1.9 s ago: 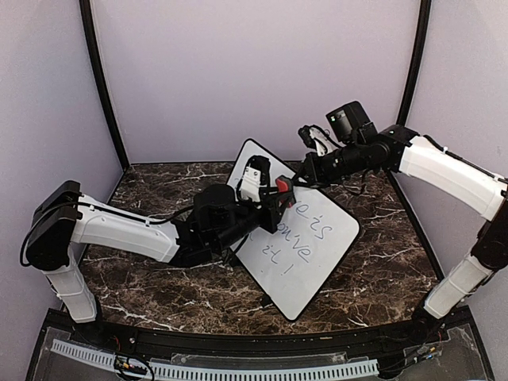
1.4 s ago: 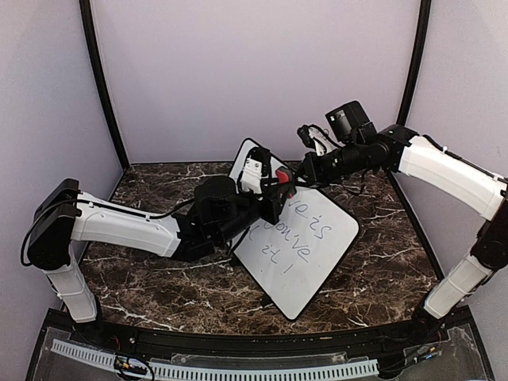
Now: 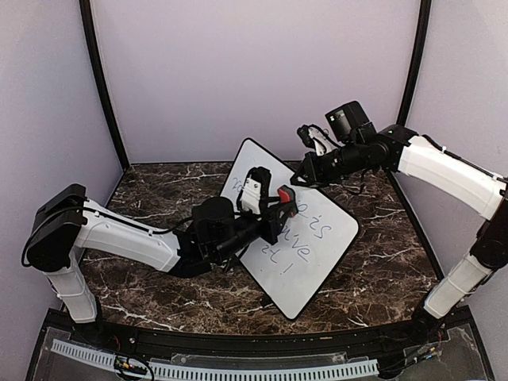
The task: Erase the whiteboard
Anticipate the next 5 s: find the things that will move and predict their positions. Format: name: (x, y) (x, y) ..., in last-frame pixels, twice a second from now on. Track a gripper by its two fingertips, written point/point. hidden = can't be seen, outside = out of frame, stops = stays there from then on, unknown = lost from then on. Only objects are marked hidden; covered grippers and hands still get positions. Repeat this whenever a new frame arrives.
red and black eraser: (287, 200) (288, 189) (290, 190) (289, 192) (291, 190) (292, 191) (295, 187) (296, 200) (294, 207) (300, 203) (306, 205)
robot's left gripper: (287, 201)/(294, 204) (288, 182)/(295, 186) (294, 206)/(301, 210) (285, 187)/(293, 190) (290, 187)/(298, 190) (291, 199)/(299, 203) (287, 180)/(294, 182) (295, 202)/(303, 205) (293, 206)/(301, 210) (299, 204)/(307, 208) (297, 219)/(304, 224)

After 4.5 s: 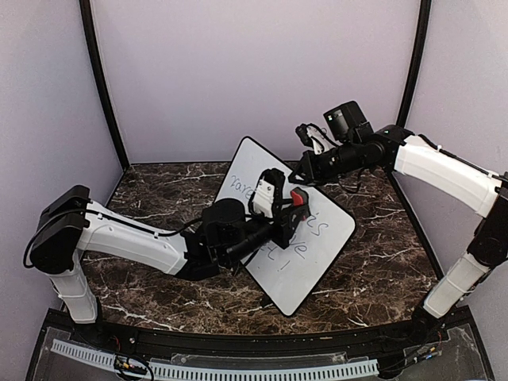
red and black eraser: (300, 203) (306, 205) (310, 206) (312, 202) (313, 201) (310, 207) (308, 212) (307, 223) (312, 219) (309, 223) (314, 219)
robot's left gripper: (299, 204)/(307, 208) (297, 219)/(304, 224) (308, 204)/(316, 209) (301, 214)/(309, 219) (312, 198)/(320, 203) (299, 214)/(306, 219) (310, 204)/(318, 209) (302, 226)/(309, 232) (313, 211)/(321, 217) (303, 227)/(310, 232) (318, 209)/(325, 214)

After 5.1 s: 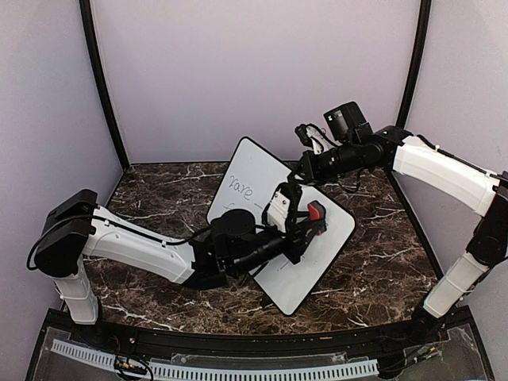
red and black eraser: (317, 217) (316, 220) (317, 214) (319, 216) (322, 209) (291, 216) (244, 182) (218, 164) (222, 170) (222, 172) (220, 178)
robot's left gripper: (314, 215)/(321, 220) (313, 218)/(320, 223) (317, 207)/(324, 212) (319, 212)/(327, 218) (318, 210)/(326, 215) (285, 207)/(292, 212) (225, 156)/(232, 158) (210, 160)/(217, 163) (220, 168)/(227, 171) (222, 170)/(228, 173) (219, 178)/(225, 181)

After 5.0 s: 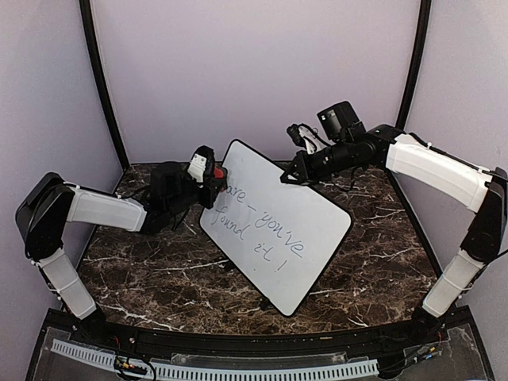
red and black eraser: (220, 179) (217, 174) (217, 175) (219, 170) (215, 183) (218, 166) (212, 186) (216, 180) (220, 172) (223, 176) (226, 180)
robot's left gripper: (219, 177)/(225, 180) (218, 168)/(224, 170) (216, 181)/(222, 183) (221, 164)/(227, 165) (215, 185)/(221, 186) (218, 165)/(224, 166) (213, 186)/(219, 187) (217, 177)/(222, 177) (220, 169)/(226, 170) (227, 172)/(233, 173) (224, 191)/(230, 192)

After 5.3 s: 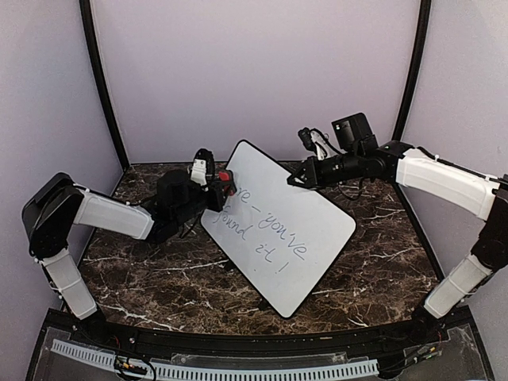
red and black eraser: (227, 183) (228, 189) (234, 178) (233, 191) (236, 193) (239, 192) (241, 183) (238, 195) (249, 182) (246, 197) (252, 196)
robot's left gripper: (227, 182)/(233, 184) (228, 189)/(234, 190) (235, 178)/(241, 179) (233, 192)/(239, 193) (240, 176)/(246, 177) (238, 195)/(244, 196) (241, 181)/(248, 183) (237, 198)/(243, 199) (249, 180)/(255, 182) (245, 199)/(251, 201) (253, 195)/(259, 196)

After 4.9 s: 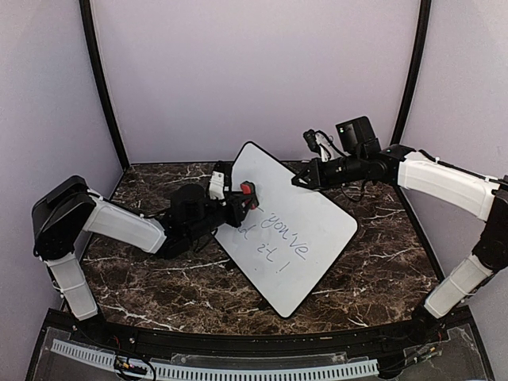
red and black eraser: (249, 195) (258, 200) (255, 199) (252, 193) (250, 204) (256, 209) (266, 208) (268, 210) (262, 212) (255, 210) (254, 211)
robot's left gripper: (250, 196)/(256, 198) (257, 205)/(262, 207) (252, 195)/(259, 196) (251, 194)/(257, 195) (251, 206)/(257, 209) (258, 211)/(263, 215) (265, 209)/(270, 214) (272, 205)/(277, 209) (260, 220)/(266, 225) (253, 209)/(259, 213) (254, 212)/(260, 216)

